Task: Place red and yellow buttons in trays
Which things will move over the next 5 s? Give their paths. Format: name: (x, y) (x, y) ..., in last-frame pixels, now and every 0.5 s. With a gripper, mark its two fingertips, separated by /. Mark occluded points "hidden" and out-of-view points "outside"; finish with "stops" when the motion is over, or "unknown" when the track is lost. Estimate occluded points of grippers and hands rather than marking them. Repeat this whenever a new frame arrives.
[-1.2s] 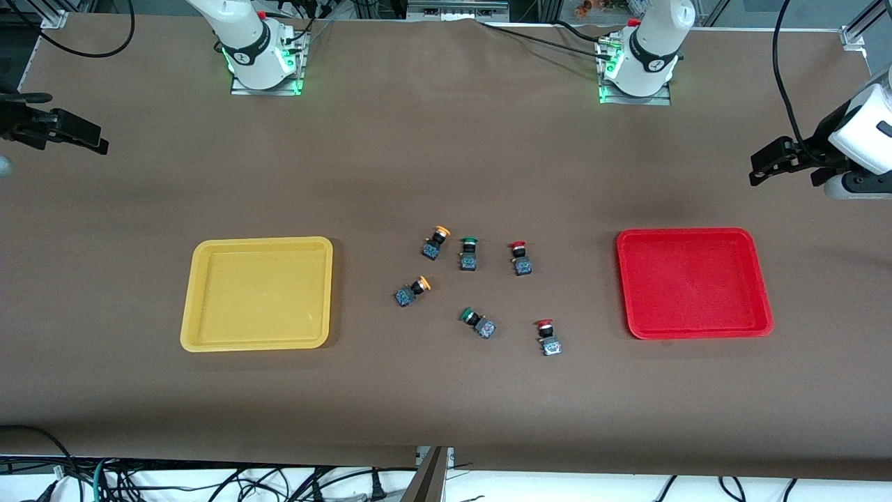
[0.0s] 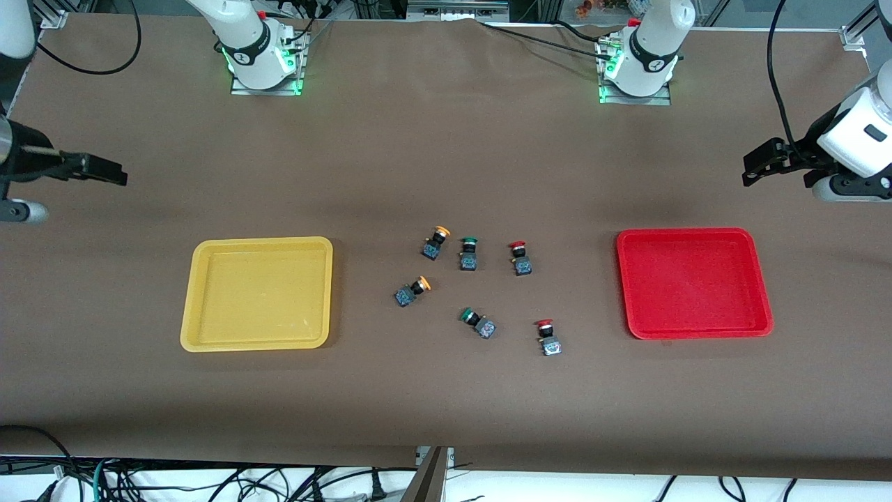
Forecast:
yellow-capped push button: (411, 291) (411, 291) (411, 291) (411, 291) (411, 291) (404, 292) (338, 292) (259, 287) (240, 284) stops
red-capped push button: (520, 258) (520, 258) (520, 258) (520, 258) hidden hidden hidden (659, 268) hidden hidden hidden
robot's left gripper: (744, 181)/(801, 182) (659, 238)/(706, 242) (552, 276)/(592, 274) (510, 271)/(546, 268) (510, 269)/(533, 267) (528, 274)/(544, 272) (643, 284)/(661, 286) (647, 274)/(664, 278) (643, 283)/(683, 294) (578, 320)/(621, 323) (536, 345)/(573, 345)
robot's right gripper: (71, 176)/(124, 181) (155, 236)/(199, 248) (294, 274)/(324, 299) (360, 280)/(381, 309) (392, 280)/(413, 306) (399, 289)/(413, 303) (333, 298)/(347, 307) (236, 291)/(253, 294) (223, 292)/(246, 293) (305, 265)/(341, 279) (396, 239)/(428, 256)

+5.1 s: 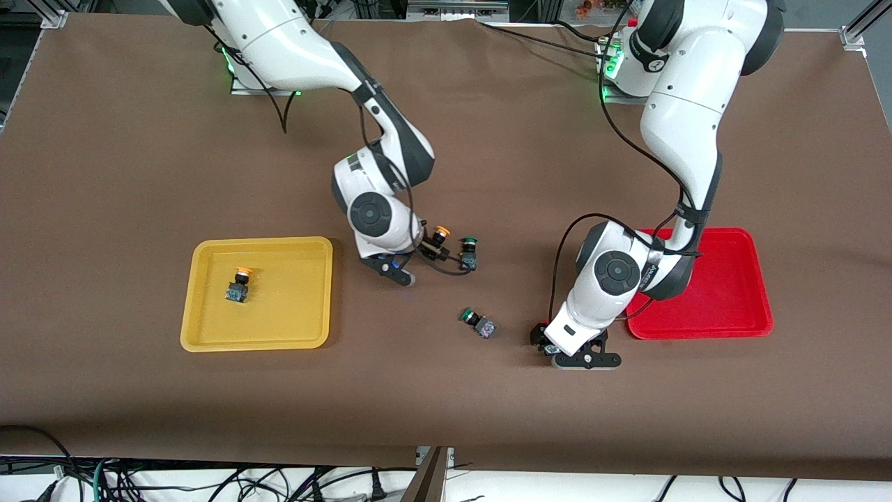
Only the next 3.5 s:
yellow-capped push button: (435, 243) (422, 249) (409, 255) (294, 277) stops
red-capped push button: (548, 337) hidden hidden hidden (690, 298) stops
robot's left gripper: (539, 346)/(577, 346) (533, 339)/(566, 340) (540, 340)/(558, 341) (615, 315)/(635, 317) (686, 292)/(703, 298) (684, 291)/(718, 307) (721, 233)/(774, 247) (763, 178)/(824, 186)
robot's right gripper: (408, 236)/(439, 253) (426, 237)/(446, 247) (401, 253)/(416, 259) (277, 278)/(294, 280) (270, 280)/(294, 282) (185, 257)/(228, 258) (119, 199)/(173, 198) (64, 135)/(124, 134)

